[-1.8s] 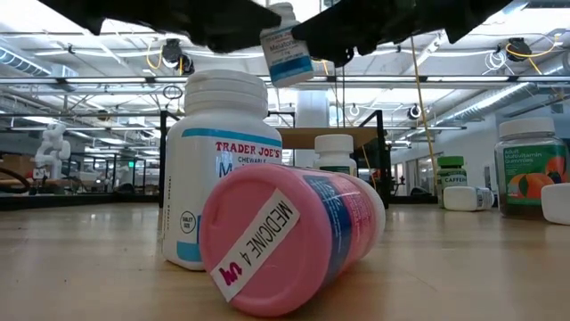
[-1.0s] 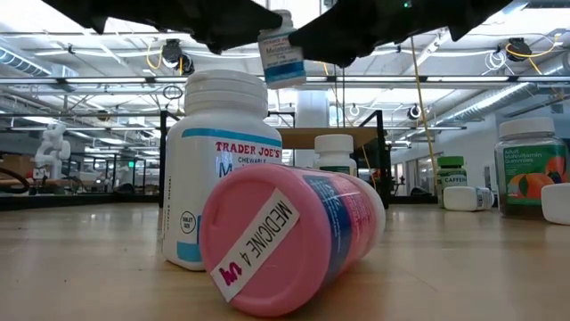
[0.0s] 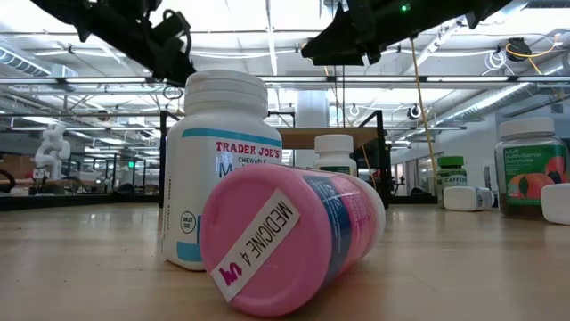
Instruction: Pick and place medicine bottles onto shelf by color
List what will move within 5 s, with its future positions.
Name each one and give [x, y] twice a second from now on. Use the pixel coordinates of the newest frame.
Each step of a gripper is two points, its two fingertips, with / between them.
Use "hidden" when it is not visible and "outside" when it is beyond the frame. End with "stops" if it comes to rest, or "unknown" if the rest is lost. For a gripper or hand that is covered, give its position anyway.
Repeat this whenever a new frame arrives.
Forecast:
white bottle with green label: [335, 174] [335, 174] [335, 174] [335, 174] [335, 174] [335, 174] [335, 174] [335, 174] [314, 98] [296, 88] [279, 100]
robot's left gripper: [209, 92]/[211, 91] [206, 99]/[210, 99] [196, 102]/[202, 105] [200, 70]/[202, 61] [228, 64]/[220, 48] [283, 84]/[277, 72] [342, 132]/[349, 126] [338, 151]/[346, 151] [321, 91]/[329, 86] [279, 62]/[289, 61] [271, 96]/[281, 96]
robot's right gripper: [302, 54]/[313, 62] [303, 57]/[313, 65] [308, 62]/[307, 73] [356, 84]/[333, 102] [349, 107]/[339, 121] [346, 102]/[338, 109] [366, 46]/[364, 61] [365, 40]/[363, 55] [365, 40]/[362, 54] [363, 33]/[361, 48] [365, 40]/[362, 54]

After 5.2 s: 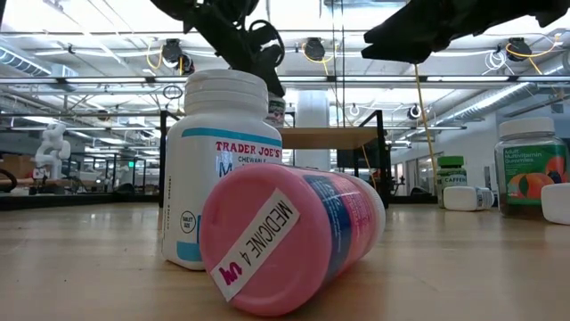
robot's left gripper: [273, 98]/[283, 97] [270, 96]/[284, 95] [257, 30]/[270, 23] [235, 70]/[247, 67] [229, 98]/[240, 93] [229, 100]/[241, 96] [228, 101]/[241, 99] [229, 98]/[242, 96] [229, 98]/[243, 95] [230, 97]/[243, 94] [235, 96]/[246, 93]
robot's right gripper: [365, 38]/[362, 54] [361, 38]/[361, 55] [337, 26]/[340, 43] [290, 47]/[294, 60] [270, 77]/[273, 88] [271, 84]/[270, 94] [267, 81]/[269, 88] [250, 98]/[257, 102] [251, 99]/[259, 103] stops

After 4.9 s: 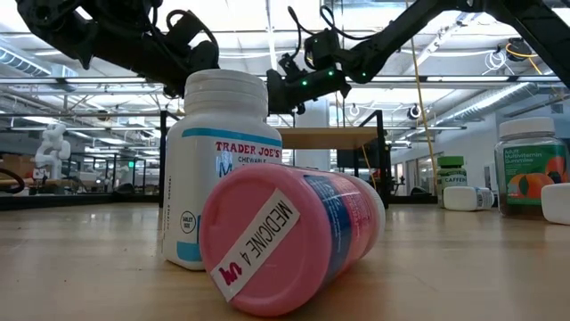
robot's left gripper: [232, 97]/[245, 94] [238, 105]/[245, 102] [233, 127]/[228, 116] [239, 92]/[229, 74] [224, 165]/[227, 144] [222, 216]/[233, 206] [223, 222]/[240, 215] [228, 218]/[239, 213] [230, 209]/[247, 204] [211, 204]/[218, 195] [211, 173]/[178, 153]
robot's right gripper: [249, 102]/[259, 108] [267, 65]/[273, 76] [298, 61]/[290, 81] [308, 35]/[296, 66] [293, 89]/[295, 115] [274, 173]/[288, 188] [280, 194]/[293, 221] [280, 190]/[289, 210] [284, 163]/[284, 183] [302, 161]/[300, 183] [320, 135]/[292, 159]

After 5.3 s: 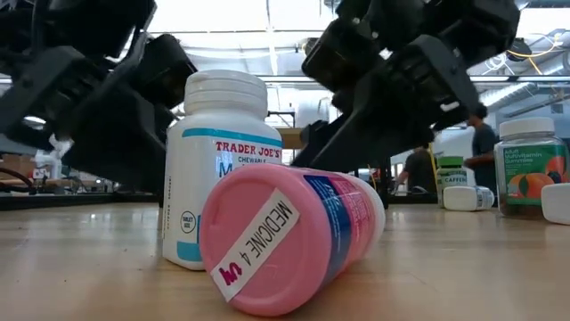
Tums bottle with blue cap: hidden hidden hidden hidden [345, 161] [306, 80] [300, 59] [299, 57] [301, 67] [298, 88] [296, 100]
robot's left gripper: [230, 215]/[204, 209] [253, 220]/[257, 225] [263, 217]/[265, 220] [268, 207]/[271, 211] [263, 209]/[266, 211] [292, 150]/[303, 146] [305, 111]/[316, 102] [306, 89]/[314, 76] [306, 90]/[314, 77] [301, 117]/[306, 110] [298, 129]/[302, 124]
robot's right gripper: [315, 176]/[282, 193] [285, 206]/[286, 205] [323, 242]/[321, 234] [352, 248]/[346, 256] [345, 203]/[341, 209] [272, 51]/[273, 60] [265, 52]/[267, 64] [265, 54]/[267, 68] [265, 56]/[267, 69] [281, 58]/[280, 77] [293, 63]/[289, 83]

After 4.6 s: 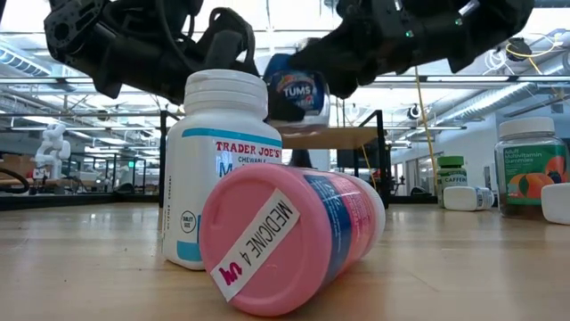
Tums bottle with blue cap: [297, 95] [296, 101] [296, 102] [289, 95] [275, 81] [261, 88] [258, 107] [260, 111] [259, 112] [255, 113] [254, 113]
robot's left gripper: [299, 123]/[304, 118] [298, 129]/[302, 124] [298, 130]/[302, 125] [284, 146]/[296, 141] [250, 133]/[265, 126] [248, 140]/[263, 136] [245, 143]/[260, 140] [250, 138]/[266, 134] [246, 144]/[260, 142] [245, 145]/[260, 141] [243, 148]/[257, 146]
robot's right gripper: [291, 64]/[288, 84] [293, 64]/[290, 83] [294, 70]/[290, 84] [287, 65]/[285, 78] [270, 31]/[273, 41] [255, 93]/[260, 96] [255, 103]/[260, 107] [262, 103]/[267, 110] [275, 100]/[280, 106] [271, 107]/[274, 108] [273, 106]/[275, 108]

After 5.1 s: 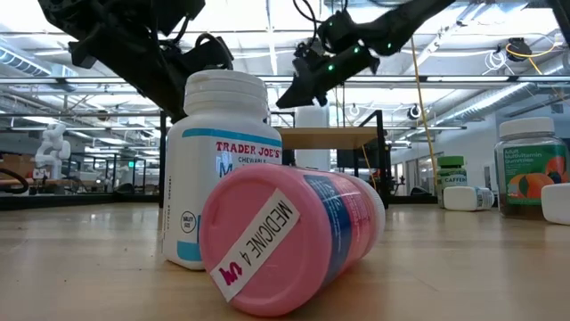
white melatonin bottle with blue label: [223, 172] [223, 172] [223, 172] [223, 172] [223, 172] [223, 172] [223, 172] [223, 172] [228, 175] [243, 126] [253, 75]
robot's left gripper: [242, 148]/[255, 147] [249, 139]/[262, 133] [253, 134]/[265, 129] [248, 133]/[260, 133] [260, 144]/[270, 129] [267, 82]/[214, 20] [249, 104]/[220, 38] [262, 151]/[233, 112] [238, 151]/[229, 135] [248, 145]/[249, 141] [257, 65]/[259, 60]
robot's right gripper: [275, 105]/[277, 106] [287, 86]/[287, 88] [294, 61]/[293, 63] [292, 42]/[291, 44] [300, 25]/[297, 32] [312, 29]/[310, 36] [304, 42]/[303, 48] [305, 39]/[304, 45] [306, 42]/[304, 48] [306, 46]/[305, 51] [327, 26]/[327, 29]

